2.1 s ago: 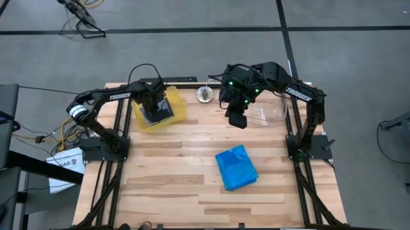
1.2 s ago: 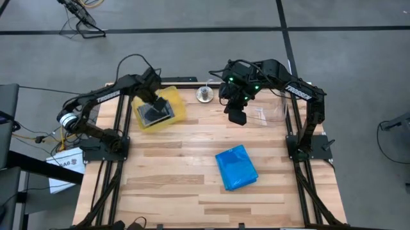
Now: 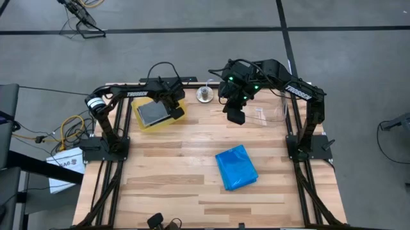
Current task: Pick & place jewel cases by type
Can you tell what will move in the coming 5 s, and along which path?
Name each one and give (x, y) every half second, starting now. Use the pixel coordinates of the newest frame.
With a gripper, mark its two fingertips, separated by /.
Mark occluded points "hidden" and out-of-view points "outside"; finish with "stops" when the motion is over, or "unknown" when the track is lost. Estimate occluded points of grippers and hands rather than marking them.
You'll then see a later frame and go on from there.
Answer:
black jewel case: (154, 112) (150, 114) (147, 116) stops
robot's left gripper: (176, 106)/(176, 106) (172, 113)/(172, 113) (163, 114)/(163, 114) (160, 115)/(160, 115) (161, 108)/(161, 108) (181, 94)/(181, 94) (191, 133)/(191, 133) (192, 149)/(192, 149) (197, 161)/(197, 161) (203, 165)/(204, 166) (204, 159)/(207, 159)
robot's right gripper: (224, 113)/(224, 113) (223, 112)/(223, 112) (221, 110)/(221, 110) (220, 109)/(220, 109) (220, 110)/(220, 110) (236, 118)/(236, 118) (249, 124)/(249, 124) (255, 146)/(255, 146) (261, 153)/(261, 153) (262, 158)/(265, 155) (254, 166)/(258, 162)

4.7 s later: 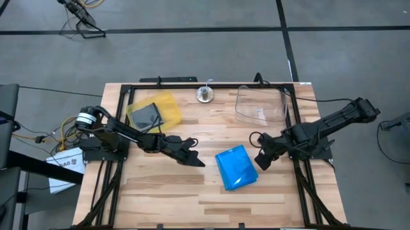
blue jewel case: (236, 166) (236, 166) (236, 166) (236, 166) (236, 166) (235, 167) (233, 168) (230, 169) (230, 170) (230, 169) (226, 167)
blue jewel case: (236, 167) (236, 167) (236, 167) (236, 167) (236, 167) (236, 168) (233, 169) (231, 170) (231, 171) (230, 176) (228, 183)
robot's left gripper: (203, 166)/(205, 166) (204, 156)/(207, 156) (204, 158)/(207, 158) (214, 170)/(218, 169) (212, 169)/(216, 169) (213, 167)/(217, 168) (213, 167)/(217, 167) (213, 167)/(217, 168) (214, 164)/(218, 164) (216, 158)/(220, 158) (220, 159)/(223, 159)
robot's right gripper: (258, 163)/(262, 159) (253, 165)/(257, 161) (250, 161)/(253, 159) (251, 161)/(254, 159) (255, 159)/(255, 159) (252, 160)/(252, 160) (244, 163)/(244, 163) (239, 161)/(239, 161) (237, 158)/(237, 158) (240, 165)/(240, 165) (232, 159)/(232, 159)

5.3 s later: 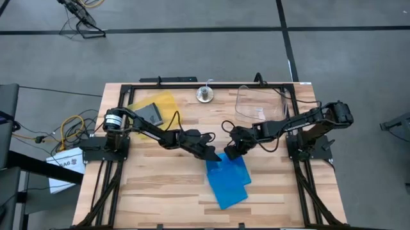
blue jewel case: (227, 187) (228, 193) (228, 193) (228, 193) (228, 193) (228, 193) (228, 193) (228, 193) (228, 193) (230, 193) (231, 196)
robot's left gripper: (219, 161)/(222, 161) (217, 160)/(220, 160) (202, 170)/(205, 172) (200, 193)/(203, 194) (207, 195)/(211, 196) (210, 196)/(215, 197) (211, 191)/(216, 192) (212, 188)/(218, 189) (215, 185)/(220, 186) (217, 184)/(222, 184) (220, 184)/(221, 184)
robot's right gripper: (229, 156)/(229, 156) (233, 158)/(233, 158) (242, 170)/(242, 170) (251, 178)/(251, 178) (255, 177)/(255, 177) (255, 176)/(255, 176) (254, 176)/(254, 176) stops

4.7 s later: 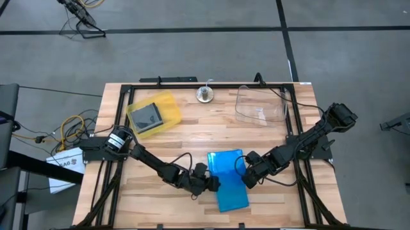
blue jewel case: (231, 192) (231, 199) (231, 202) (229, 189) (230, 158) (238, 127) (253, 107) (265, 107) (264, 110) (262, 116) (263, 124)
robot's left gripper: (218, 184)/(221, 184) (222, 185)/(223, 186) (220, 194)/(221, 195) (218, 181)/(218, 181) (221, 149)/(222, 149) (226, 122)/(227, 123) (239, 94)/(239, 95) (255, 100)/(255, 101) (254, 103)/(254, 104) (256, 108)/(256, 110) (253, 121)/(252, 123)
robot's right gripper: (252, 176)/(252, 176) (251, 180)/(251, 180) (255, 186)/(255, 186) (268, 181)/(268, 181) (278, 159)/(278, 159) (279, 152)/(279, 152) (284, 140)/(284, 140) (284, 139)/(284, 139) (284, 138)/(284, 138) stops

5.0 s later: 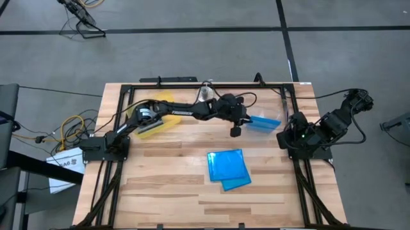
robot's left gripper: (253, 121)/(252, 123) (253, 122)/(253, 124) (251, 125)/(250, 129) (251, 125)/(250, 133) (251, 120)/(251, 128) (250, 117)/(250, 123) (239, 121)/(241, 127) (223, 120)/(228, 125) (203, 131)/(210, 136) (187, 140)/(193, 147) (184, 138)/(186, 139)
robot's right gripper: (282, 136)/(282, 136) (282, 135)/(282, 135) (282, 135)/(282, 135) (282, 135)/(282, 135) (282, 134)/(282, 134) (282, 134)/(282, 134) (278, 138)/(278, 138) (275, 144)/(275, 144) (269, 153)/(269, 153) (258, 163)/(258, 163) (236, 172)/(236, 172)

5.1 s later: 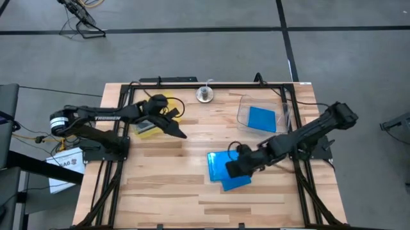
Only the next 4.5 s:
blue jewel case: (226, 165) (226, 165) (213, 157) (201, 160) (201, 160) (201, 158) (203, 156) stops
blue jewel case: (233, 171) (233, 171) (222, 164) (209, 163) stops
robot's left gripper: (185, 137)/(187, 138) (187, 135)/(187, 138) (187, 133)/(188, 137) (185, 135)/(185, 140) (184, 143)/(184, 148) (190, 147)/(188, 153) (193, 146)/(192, 152) stops
robot's right gripper: (234, 174)/(234, 174) (235, 168)/(235, 168) (222, 158)/(222, 158) (209, 162)/(209, 162) (203, 162)/(203, 162) (210, 174)/(210, 174) (214, 174)/(214, 174) (213, 172)/(213, 172) (213, 171)/(213, 171) (210, 173)/(210, 173)

